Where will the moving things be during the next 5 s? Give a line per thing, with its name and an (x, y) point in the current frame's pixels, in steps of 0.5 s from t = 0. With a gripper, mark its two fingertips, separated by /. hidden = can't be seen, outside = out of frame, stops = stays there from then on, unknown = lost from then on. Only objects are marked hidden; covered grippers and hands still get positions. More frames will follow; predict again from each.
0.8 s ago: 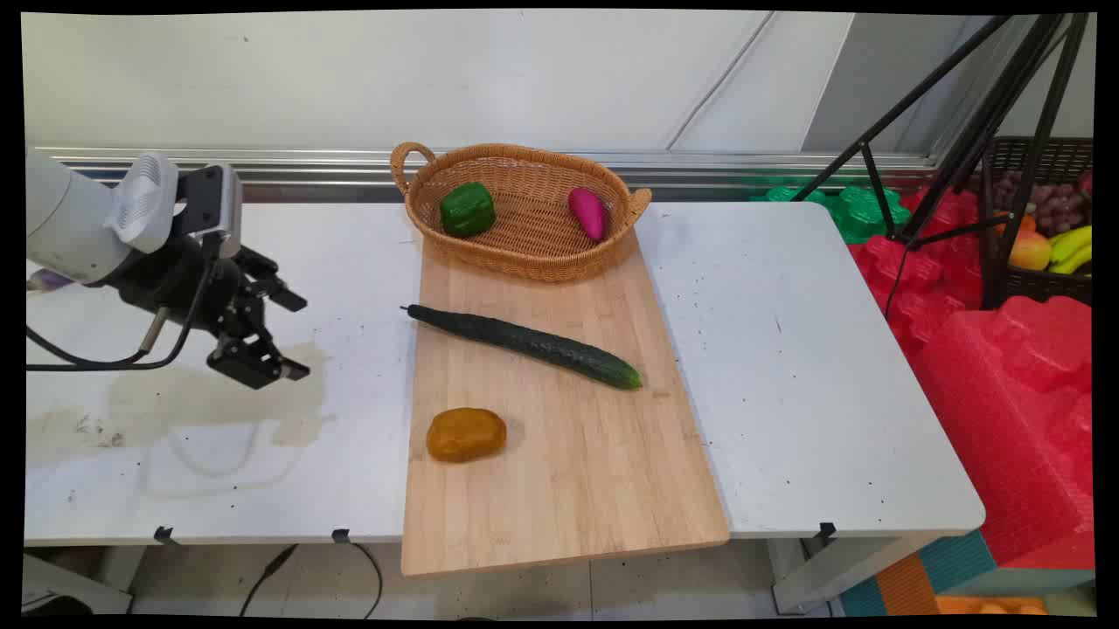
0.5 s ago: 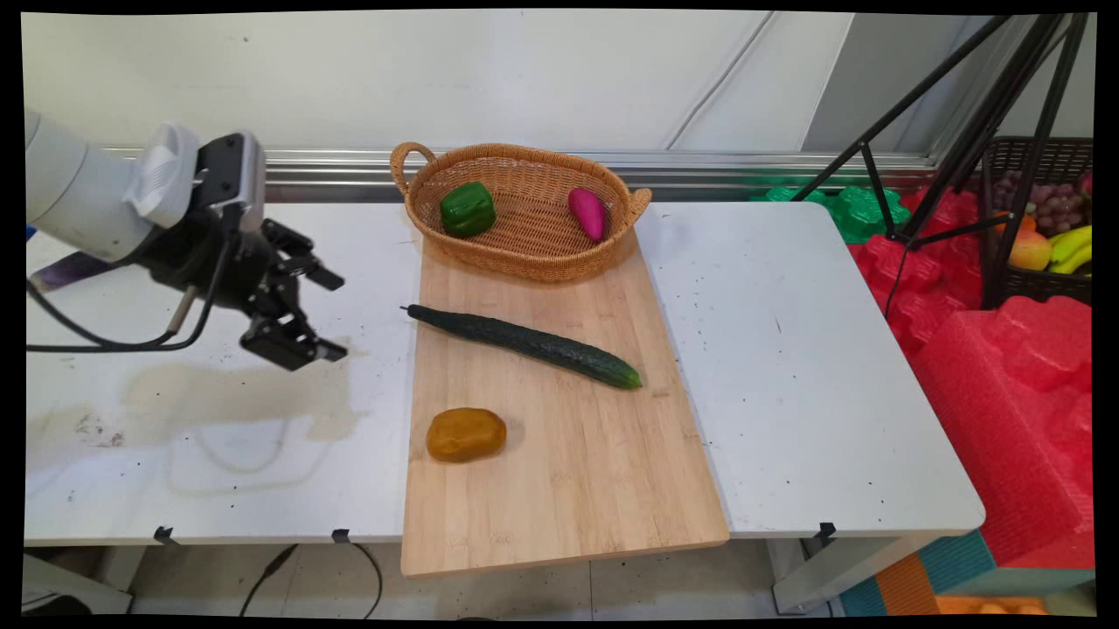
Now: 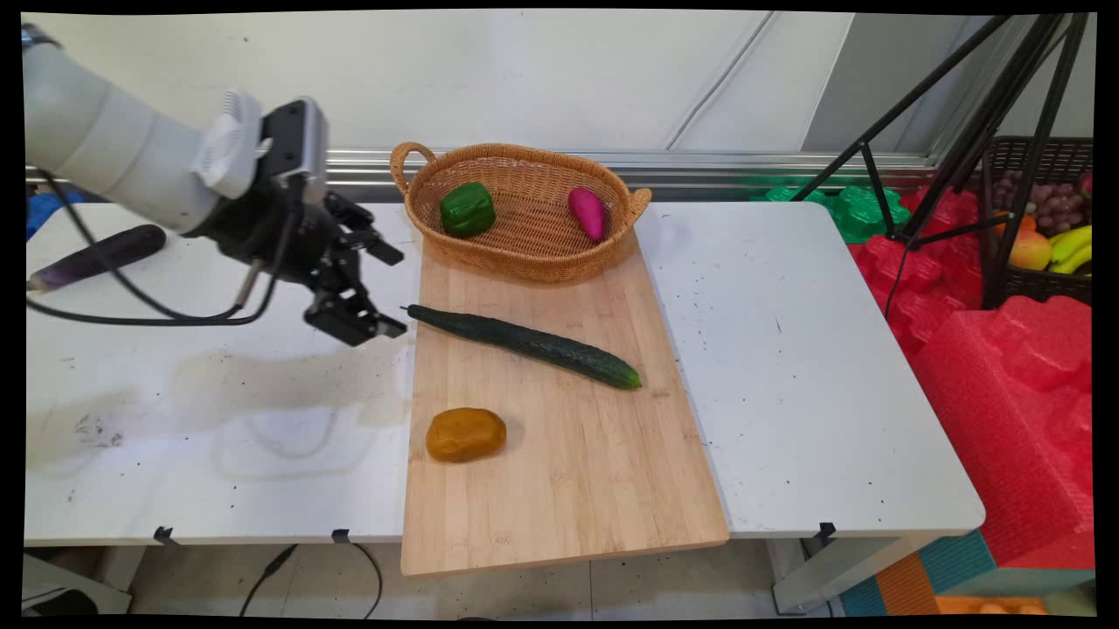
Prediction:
long green cucumber: (526, 342) (526, 342) (526, 342) (526, 342) (527, 339) (530, 328) (532, 317) (533, 257) (533, 164) (537, 144) (540, 151)
black robot gripper: (404, 330)/(400, 257) (455, 332)/(458, 262) (480, 344)/(487, 277) (502, 357)/(515, 294) (522, 363)/(536, 305) (530, 348)/(542, 302) (539, 333)/(547, 300) (541, 270)/(546, 242) (540, 176)/(542, 147) (543, 157)/(546, 130) (546, 162)/(547, 137)

